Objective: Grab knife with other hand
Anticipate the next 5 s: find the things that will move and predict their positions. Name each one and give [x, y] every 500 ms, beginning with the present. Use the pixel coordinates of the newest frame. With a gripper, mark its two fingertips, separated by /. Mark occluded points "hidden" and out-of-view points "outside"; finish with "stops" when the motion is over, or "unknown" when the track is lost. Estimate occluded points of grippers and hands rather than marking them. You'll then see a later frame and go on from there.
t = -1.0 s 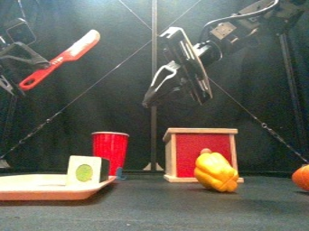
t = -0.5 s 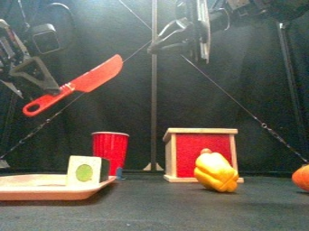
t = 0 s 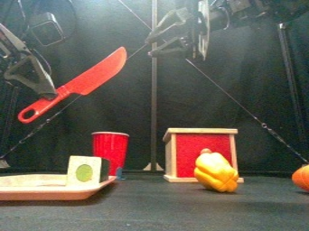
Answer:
red plastic knife: [77, 84] [76, 89] [82, 88] [85, 90] [85, 90] [85, 90] [87, 89] [99, 84] [105, 85] [102, 96] [96, 109]
left gripper: [54, 98]/[57, 95] [51, 104]/[54, 101] [57, 103]/[60, 100] [60, 107]/[63, 103] [60, 107]/[63, 103] [58, 105]/[61, 101] [59, 99]/[62, 96] [71, 83]/[74, 80] [77, 78]/[80, 75] [73, 90]/[76, 87] [66, 103]/[69, 100]
right gripper: [146, 41]/[149, 54] [141, 38]/[146, 51] [138, 41]/[143, 54] [130, 47]/[138, 59] [121, 54]/[132, 64] [118, 61]/[127, 66] [120, 66]/[124, 68] [131, 73]/[134, 74] [137, 80]/[140, 80] [134, 91]/[138, 91] [129, 105]/[132, 104]

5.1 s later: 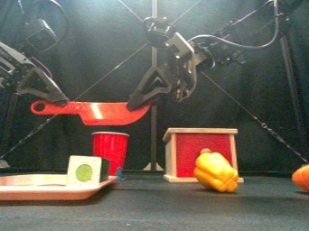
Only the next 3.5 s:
red plastic knife: [95, 111] [101, 118] [106, 111] [105, 113] stops
left gripper: [65, 105]/[68, 102] [56, 103]/[67, 108] [57, 91]/[72, 101] [55, 102]/[66, 106] [59, 112]/[64, 108] [60, 113]/[64, 109] stops
right gripper: [128, 108]/[131, 107] [133, 114]/[136, 113] [136, 108]/[140, 107] stops

